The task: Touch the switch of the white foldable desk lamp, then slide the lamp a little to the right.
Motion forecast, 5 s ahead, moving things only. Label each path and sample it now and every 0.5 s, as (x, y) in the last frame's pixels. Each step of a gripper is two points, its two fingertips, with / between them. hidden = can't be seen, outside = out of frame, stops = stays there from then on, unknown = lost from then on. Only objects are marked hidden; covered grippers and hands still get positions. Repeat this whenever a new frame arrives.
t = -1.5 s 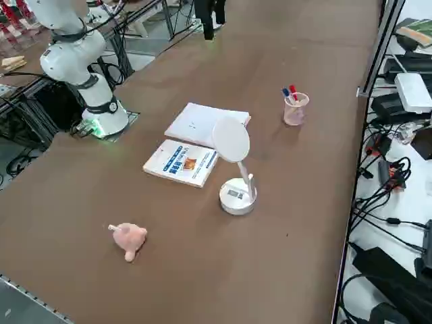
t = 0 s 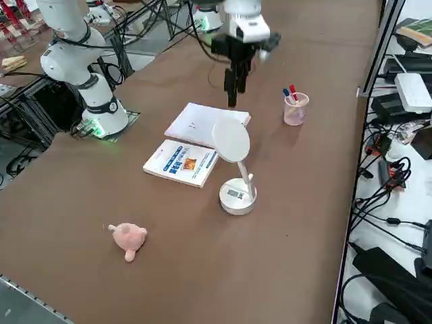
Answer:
gripper: (231, 104)/(241, 91) (232, 142)/(240, 132) (238, 161)/(244, 152) (238, 175)/(244, 165) (239, 177)/(245, 166) (245, 179)/(249, 169) (245, 184)/(250, 172) (246, 183)/(250, 172) (251, 170)/(252, 161) (264, 154)/(257, 148) (267, 161)/(250, 157)

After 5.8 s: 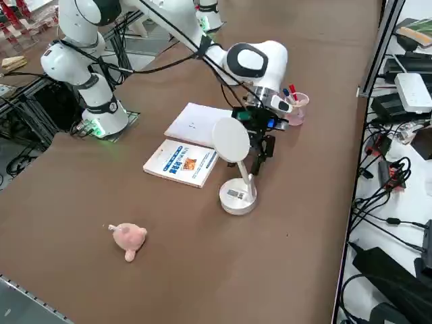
white foldable desk lamp: (236, 165) (236, 165) (236, 165) (236, 165) (236, 165) (237, 166) (233, 165) (215, 162) (201, 163) (191, 168) (182, 173)
gripper: (255, 173)/(232, 166) (266, 169)/(240, 164) (265, 176)/(238, 171) (265, 178)/(244, 175) (260, 184)/(244, 182) (253, 187)/(247, 186) (252, 185)/(248, 184) (230, 184)/(226, 182) (209, 194)/(206, 191) (196, 203)/(194, 200) (189, 202)/(188, 198)

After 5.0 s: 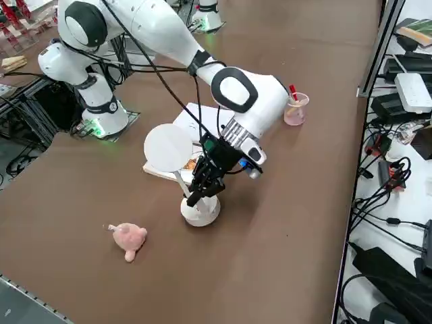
white foldable desk lamp: (182, 173) (185, 176) (189, 178) stops
gripper: (189, 202)/(188, 198) (190, 204)/(188, 200) (194, 207)/(188, 193) (214, 197)/(202, 179) (254, 155)/(237, 144) (250, 102)/(236, 93) (227, 55)/(224, 45) (199, 39)/(207, 25) (184, 36)/(197, 23) (197, 43)/(209, 29) (207, 41)/(224, 28)

